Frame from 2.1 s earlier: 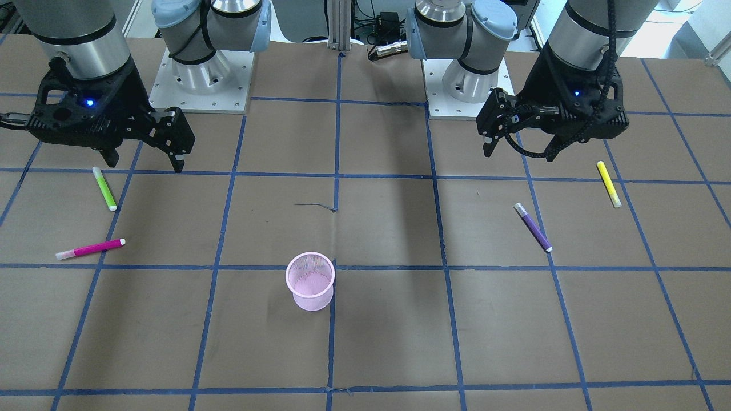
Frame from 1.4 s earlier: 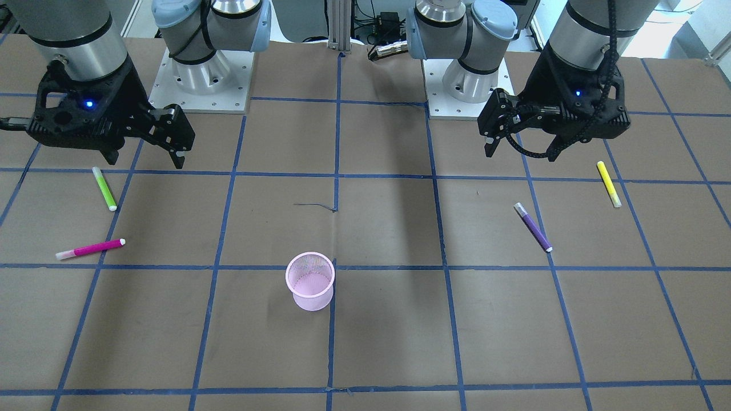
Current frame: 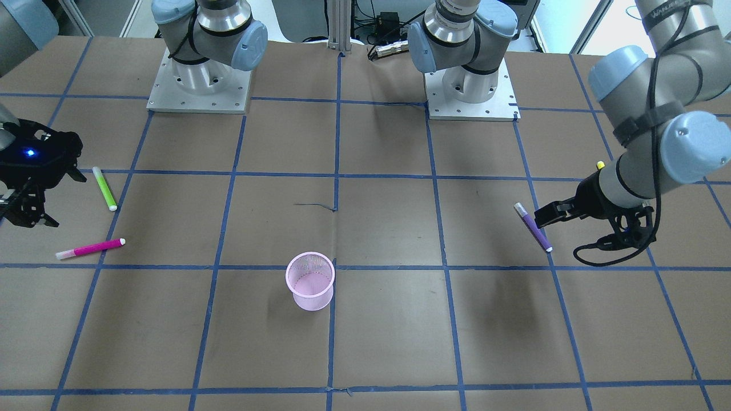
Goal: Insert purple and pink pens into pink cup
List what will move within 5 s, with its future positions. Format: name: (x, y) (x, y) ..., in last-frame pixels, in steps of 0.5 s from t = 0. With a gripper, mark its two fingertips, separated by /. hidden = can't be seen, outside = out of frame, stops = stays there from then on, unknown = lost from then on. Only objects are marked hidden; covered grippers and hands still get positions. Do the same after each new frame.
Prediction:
pink pen: (90, 249) (90, 249) (90, 249) (90, 249) (94, 251) (105, 255) (127, 254) (199, 235) (271, 216) (295, 237) (305, 255)
purple pen: (532, 227) (532, 227) (532, 227) (532, 227) (532, 227) (532, 227) (532, 227) (533, 227) (534, 227) (546, 231) (549, 232)
robot's left gripper: (577, 215)/(538, 224) (580, 235)/(544, 244) (577, 240)/(542, 248) (567, 237)/(534, 244) (557, 237)/(529, 243) (553, 238)/(529, 243) (546, 240)/(533, 243) (544, 241)/(534, 243) (543, 242)/(537, 244) (552, 247)/(546, 248) (563, 249)/(556, 251)
robot's right gripper: (84, 183)/(57, 224) (113, 209)/(102, 245) (122, 227)/(116, 261) (123, 234)/(119, 257) (121, 242)/(119, 250) (115, 251)/(114, 259) (153, 240)/(150, 249) (235, 213)/(230, 224) (279, 193)/(275, 205) (299, 212)/(296, 225) (312, 231)/(310, 243)

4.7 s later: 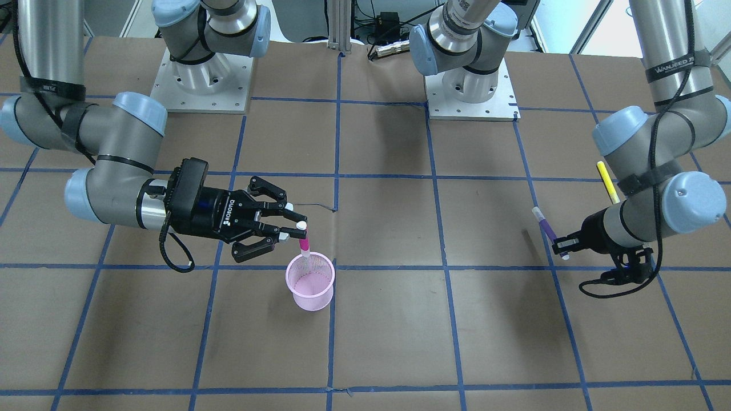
pink pen: (304, 245) (306, 261) (310, 268) (315, 274) (319, 279) stops
purple pen: (551, 233) (548, 232) (521, 238) (490, 246) (450, 252) (373, 256) (336, 267) (325, 271) (321, 270) (318, 270) (313, 278)
robot's left gripper: (560, 248)/(553, 250) (559, 248)/(551, 250) (551, 242)/(543, 242) (530, 244)/(521, 244) (452, 263)/(442, 262) (372, 267)/(360, 265) (337, 283)/(326, 282) (318, 284)/(308, 283) (319, 279)/(309, 277) (320, 279)/(311, 278) (332, 280)/(301, 277)
robot's right gripper: (309, 219)/(307, 231) (312, 237)/(310, 249) (309, 216)/(302, 262) (265, 221)/(232, 276) (181, 208)/(129, 249) (189, 170)/(122, 186) (209, 152)/(147, 152) (208, 165)/(144, 163) stops

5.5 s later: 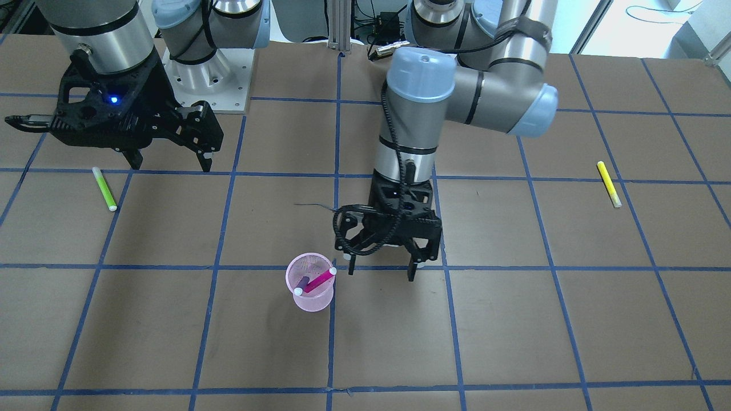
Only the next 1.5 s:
robot's left gripper: (407, 279)/(352, 273) (499, 222)/(443, 217) (535, 159)/(476, 156) (542, 151)/(483, 148)

